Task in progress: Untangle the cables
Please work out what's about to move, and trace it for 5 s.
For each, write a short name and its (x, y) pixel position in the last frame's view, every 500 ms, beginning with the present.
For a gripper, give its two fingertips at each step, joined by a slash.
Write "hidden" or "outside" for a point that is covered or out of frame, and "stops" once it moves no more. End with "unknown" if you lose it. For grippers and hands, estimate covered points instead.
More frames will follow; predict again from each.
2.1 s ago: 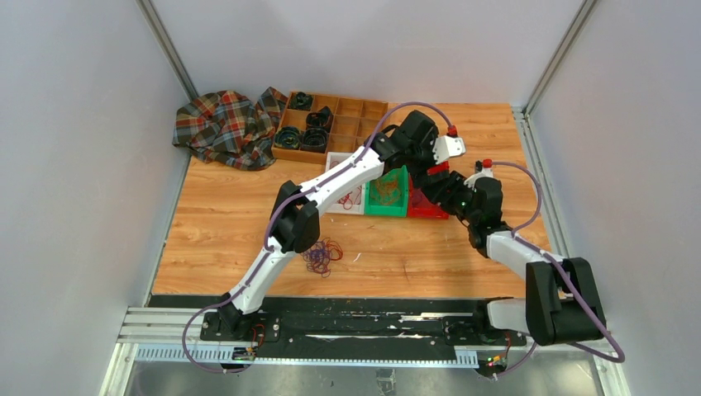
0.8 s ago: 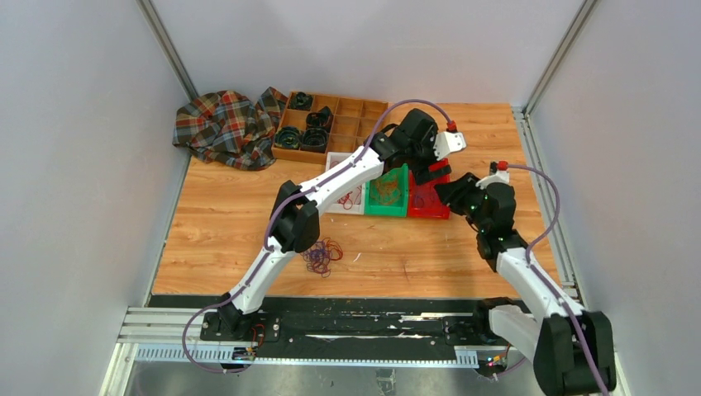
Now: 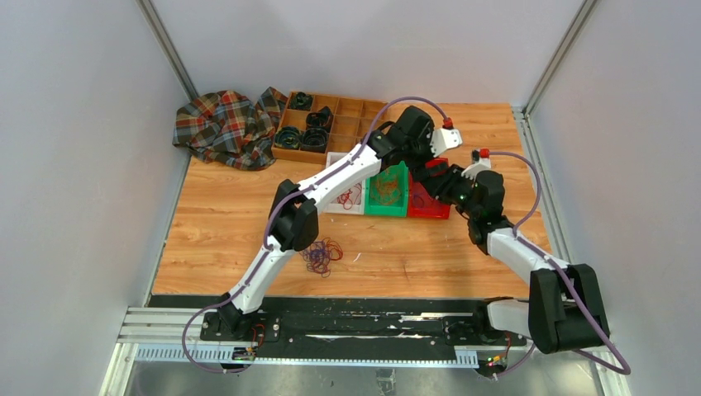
purple cable: (318, 256) (318, 256) (318, 256) (318, 256) (318, 256) (318, 256) (318, 256) (318, 256) (318, 256) (321, 247) (323, 238)
robot's left gripper: (421, 146)/(431, 174) (422, 147)/(431, 175) (408, 148)/(417, 177) (327, 143)/(344, 169) (295, 185)/(308, 211) (296, 197)/(309, 222) (297, 224)/(307, 248) (299, 238)/(304, 249) (304, 244)/(306, 251) (317, 225)/(317, 225) (323, 206)/(323, 206)
robot's right gripper: (421, 180)/(426, 182) (431, 176)/(432, 176) (437, 175)/(438, 175) (417, 167)/(418, 168) (413, 172)/(426, 173) (415, 161)/(437, 163) (394, 209)/(417, 205) (390, 211)/(406, 208) (393, 211)/(407, 208) (386, 232)/(403, 225) (340, 237)/(357, 219)

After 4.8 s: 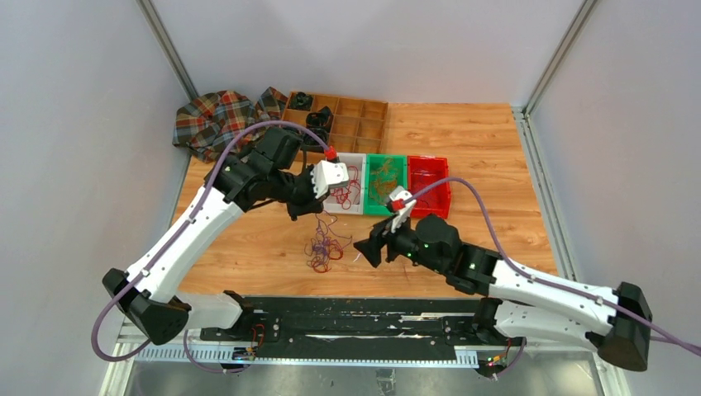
purple cable: (323, 240) (323, 234) (318, 224) (317, 215) (319, 208) (319, 200) (320, 184) (322, 158) (320, 152) (320, 155) (327, 170)
purple cable: (322, 254) (324, 253) (325, 252) (327, 250) (328, 249) (328, 249) (330, 249) stops
robot's left gripper: (323, 211)/(323, 211) (320, 204)/(320, 204) (308, 185)/(308, 185) (302, 172)/(302, 172) (307, 171)/(307, 171) (314, 164)/(314, 164) (309, 146)/(309, 146) (289, 102)/(289, 102) (265, 56)/(265, 56) (309, 127)/(309, 127) (319, 144)/(319, 144)
robot's right gripper: (355, 243)/(373, 226) (329, 219)/(342, 206) (364, 218)/(365, 217) (367, 214)/(383, 205) (326, 209)/(342, 190) (300, 211)/(311, 191) (306, 218)/(316, 206) (331, 236)/(342, 227) (336, 235)/(350, 224) (354, 192)/(372, 171) (325, 196)/(342, 168)

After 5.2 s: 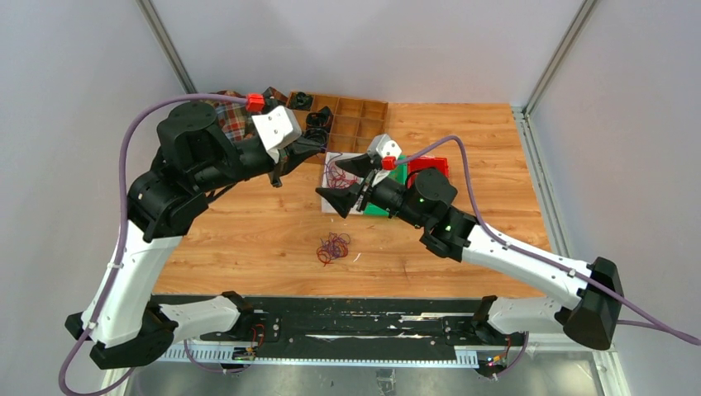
purple cable: (331, 170) (335, 169) (378, 157) (428, 144) (442, 128) (445, 140) (452, 123) (473, 110) (515, 130) (531, 122) (491, 115)
robot's left gripper: (321, 148)/(321, 148) (320, 146)/(324, 155) (299, 135)/(321, 172) (294, 152)/(313, 188) (290, 153)/(310, 189) (286, 152)/(306, 188) (284, 152)/(305, 188) (283, 154)/(304, 190) (282, 156)/(302, 192) (280, 159)/(300, 195) (281, 162)/(300, 197)
robot's right gripper: (317, 187)/(335, 163) (326, 160)/(327, 159) (414, 150)/(415, 150) (436, 139)/(437, 139) (451, 102)/(452, 102) (439, 130)/(440, 130) (454, 94)/(455, 94) (493, 64)/(495, 64) (561, 86)/(562, 86) (559, 115)/(560, 115) (516, 75)/(517, 76)

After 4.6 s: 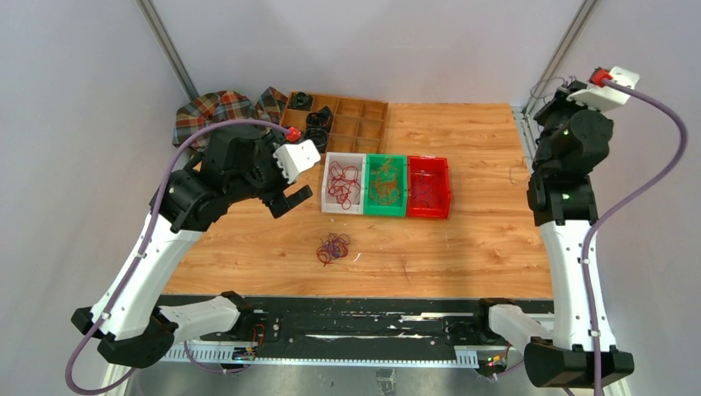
purple cable: (535, 120) (479, 114) (456, 117) (463, 113) (459, 106) (445, 141) (431, 174) (425, 190) stops
robot's left gripper: (281, 160)/(300, 195) (281, 162)/(300, 197) (280, 162)/(300, 197) (280, 162)/(300, 197) (281, 162)/(300, 197) (280, 161)/(300, 196) (280, 161)/(300, 196) (281, 161)/(300, 196) (281, 177)/(299, 209) (290, 193)/(306, 222) (306, 211)/(322, 232)
robot's right gripper: (563, 87)/(565, 87) (497, 80)/(499, 80) (465, 96)/(466, 96) (471, 78)/(472, 78) (472, 77)/(473, 77) (443, 130)/(443, 130) (426, 164)/(427, 164) (427, 184)/(428, 184) (425, 173)/(438, 172) (423, 174)/(431, 174) (400, 179)/(423, 176)

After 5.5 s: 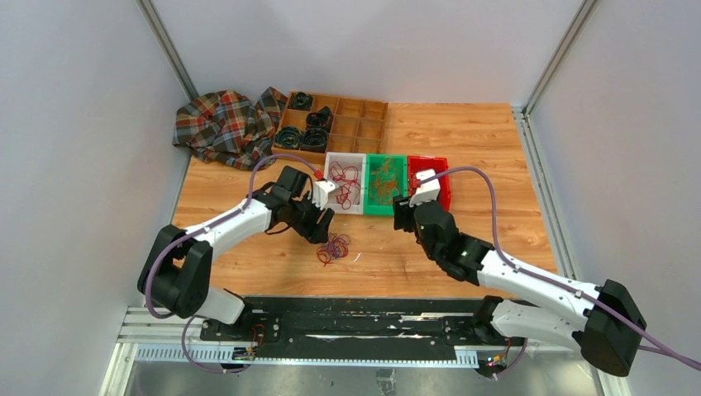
purple cable: (335, 247) (330, 248) (328, 224) (313, 232) (320, 227) (328, 219) (318, 206) (294, 194) (314, 192) (306, 192) (308, 190)
red cable: (331, 252) (331, 251) (330, 229) (315, 247) (322, 247) (330, 240) (322, 235) (294, 227) (337, 234) (313, 225) (323, 235)
robot's left gripper: (316, 229)/(327, 240) (324, 241)/(325, 241) (325, 210)/(325, 210) (316, 212)/(316, 212) (318, 208)/(318, 208) (319, 196)/(319, 196) (307, 172)/(307, 172) (295, 152)/(295, 152) (297, 152)/(297, 152) stops
robot's right gripper: (394, 204)/(415, 198) (400, 218)/(418, 212) (377, 242)/(396, 229) (316, 221)/(335, 205) (304, 212)/(322, 198) (320, 220)/(334, 210) (349, 239)/(362, 232) (361, 241)/(377, 233) (312, 199)/(330, 183) (305, 194)/(316, 184) (298, 194)/(312, 183)

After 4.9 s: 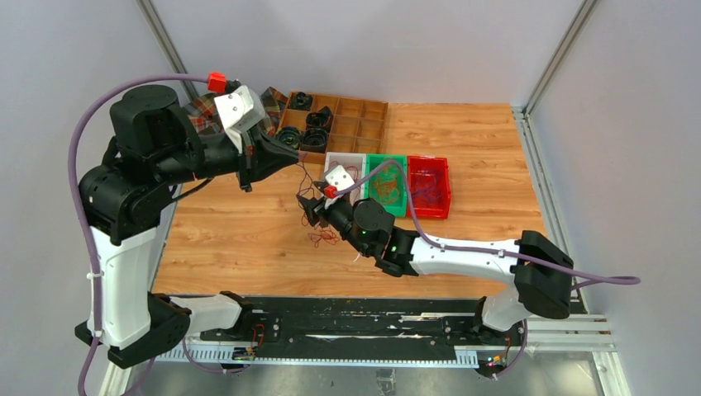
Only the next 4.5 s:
purple cable: (308, 190) (307, 189) (306, 186) (304, 179) (305, 171) (286, 155) (232, 114) (170, 91) (207, 107) (239, 117)
red cable: (322, 233) (327, 245) (327, 253) (315, 246) (325, 252) (334, 254) (325, 238) (254, 225) (218, 258) (297, 255)
robot's left gripper: (299, 156)/(299, 156) (293, 147)/(293, 147) (289, 131)/(289, 131) (291, 129)/(291, 129) (283, 127)/(283, 127) (245, 94)/(245, 94) (170, 28)/(170, 28) outside (172, 26)/(172, 26) (184, 45)/(184, 45)
robot's right gripper: (297, 194)/(312, 182) (325, 225)/(335, 217) (332, 225)/(352, 210) (294, 229)/(312, 203) (302, 214)/(312, 203) (342, 252)/(350, 244) (348, 256)/(358, 247) (354, 256)/(366, 247) (302, 221)/(320, 201) (278, 229)/(296, 204)

